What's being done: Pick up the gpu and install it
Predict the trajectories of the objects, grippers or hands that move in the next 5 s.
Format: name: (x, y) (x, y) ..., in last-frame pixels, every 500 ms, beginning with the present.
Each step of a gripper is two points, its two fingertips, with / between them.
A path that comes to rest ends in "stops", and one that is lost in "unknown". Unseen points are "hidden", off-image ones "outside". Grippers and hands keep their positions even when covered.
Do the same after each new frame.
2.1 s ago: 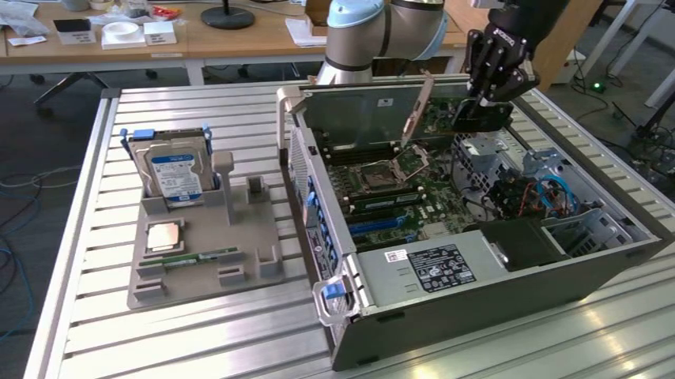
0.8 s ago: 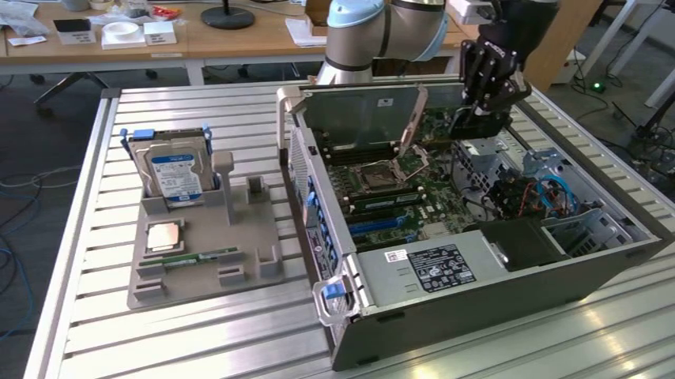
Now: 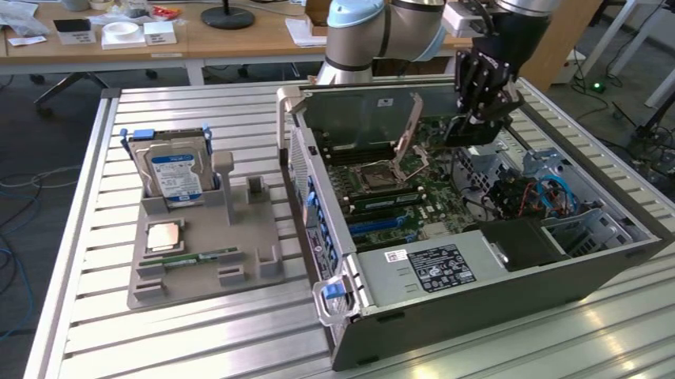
graphics card with metal bracket: (451, 132) (449, 135) (448, 138) (448, 140) (446, 142) (443, 145) (440, 147) (437, 149) (433, 152) (429, 154) (425, 156)
robot gripper: (462, 120)/(467, 125) (460, 124)/(465, 129) (459, 126)/(464, 131) (459, 128)/(464, 133) (457, 131)/(462, 136) (455, 133)/(460, 138) (452, 135)/(457, 141) (449, 138)/(454, 143) (446, 140)/(451, 145) (442, 142)/(447, 147) (438, 144)/(443, 150)

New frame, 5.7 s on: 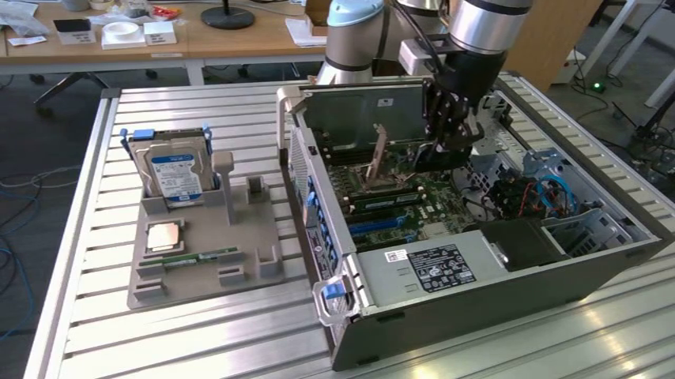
graphics card with metal bracket: (420, 159) (417, 161) (415, 163) (416, 167) (415, 171) (412, 176) (410, 179) (408, 182) (406, 185) stops
robot gripper: (432, 147)/(437, 153) (429, 150)/(434, 155) (427, 152)/(432, 158) (428, 156)/(433, 161) (428, 160)/(433, 165) (425, 164)/(430, 170) (423, 168)/(428, 173) (422, 171)/(426, 176) (420, 173)/(424, 178) (418, 176)/(423, 181) (417, 178)/(421, 183)

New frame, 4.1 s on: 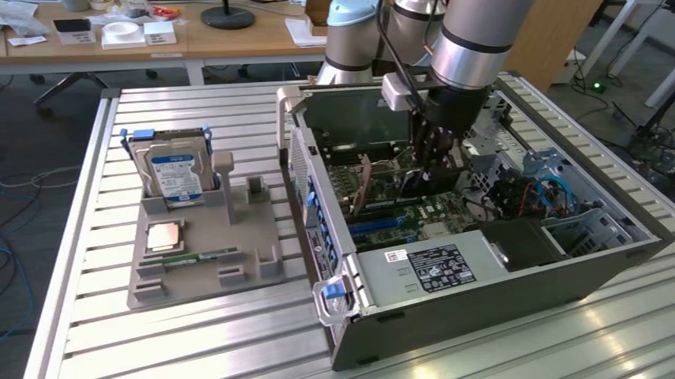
graphics card with metal bracket: (406, 185) (405, 188) (403, 190) (400, 192) (397, 195) (394, 197) (392, 198) (390, 200) (388, 201) stops
robot gripper: (420, 174)/(424, 179) (418, 176)/(422, 181) (416, 178)/(420, 184) (413, 181)/(417, 187) (410, 183)/(413, 189) (407, 186)/(410, 192) (404, 188)/(407, 194) (403, 189)/(406, 195) (401, 190)/(404, 197) stops

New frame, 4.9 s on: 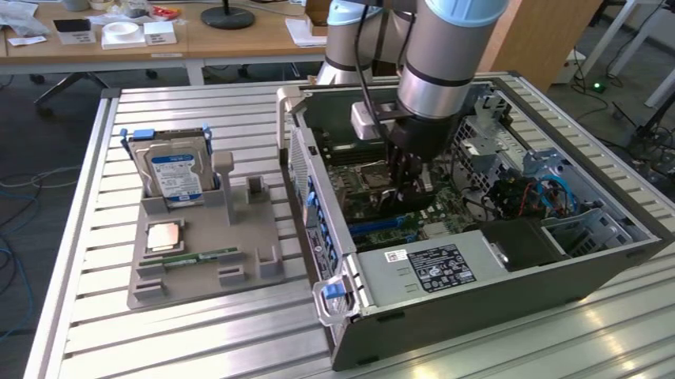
robot gripper: (398, 193)/(401, 199) (396, 194)/(399, 200) (394, 195)/(398, 201) (393, 196)/(396, 203) (392, 197)/(395, 204) (391, 199)/(394, 205) stops

